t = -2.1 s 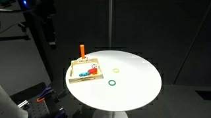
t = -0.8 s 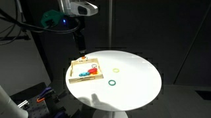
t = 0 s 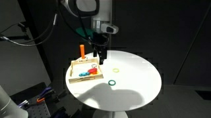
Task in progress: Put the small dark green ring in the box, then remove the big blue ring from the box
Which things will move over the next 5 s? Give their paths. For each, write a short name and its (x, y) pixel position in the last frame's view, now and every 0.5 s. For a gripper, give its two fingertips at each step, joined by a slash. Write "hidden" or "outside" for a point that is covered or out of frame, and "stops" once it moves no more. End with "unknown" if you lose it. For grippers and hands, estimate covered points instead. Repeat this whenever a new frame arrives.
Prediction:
small dark green ring: (112, 83) (112, 83) (112, 83) (112, 83) (112, 83) (112, 83) (112, 83) (112, 83) (112, 83) (113, 79) (110, 68)
gripper: (100, 65)/(95, 58) (101, 66)/(95, 58) (105, 70)/(100, 63) (109, 76)/(104, 69) (113, 80)/(108, 74) (116, 84)/(110, 77) (115, 85)/(110, 79) (115, 86)/(110, 80) (114, 85)/(111, 81) (116, 82)/(112, 77) (112, 70)/(109, 66)

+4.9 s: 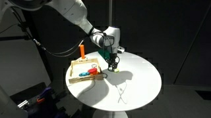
small dark green ring: (111, 69) (99, 62) (95, 67) stops
gripper: (113, 71)/(110, 67) (101, 65)/(98, 61) (92, 65)/(88, 59) (89, 66)/(85, 61) (92, 66)/(86, 62) (92, 66)/(87, 62) (92, 66)/(86, 62) (91, 67)/(85, 63) (90, 71)/(84, 68) (89, 74)/(83, 71) (89, 75)/(83, 72)

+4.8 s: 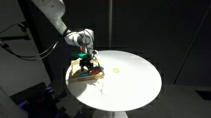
big blue ring: (84, 74) (84, 75) (84, 75) (84, 75) (87, 71) (91, 76) (94, 81) (97, 86) (96, 88) (94, 92) (94, 95)
gripper: (89, 75)/(83, 72) (89, 75)/(83, 72) (88, 76)/(83, 74) (86, 76)/(84, 75) (91, 71)/(88, 70) (99, 74)/(97, 73) (102, 81)/(100, 80) (99, 87)/(97, 85) (97, 90)/(96, 87) (94, 92)/(93, 86) (91, 89)/(88, 81)

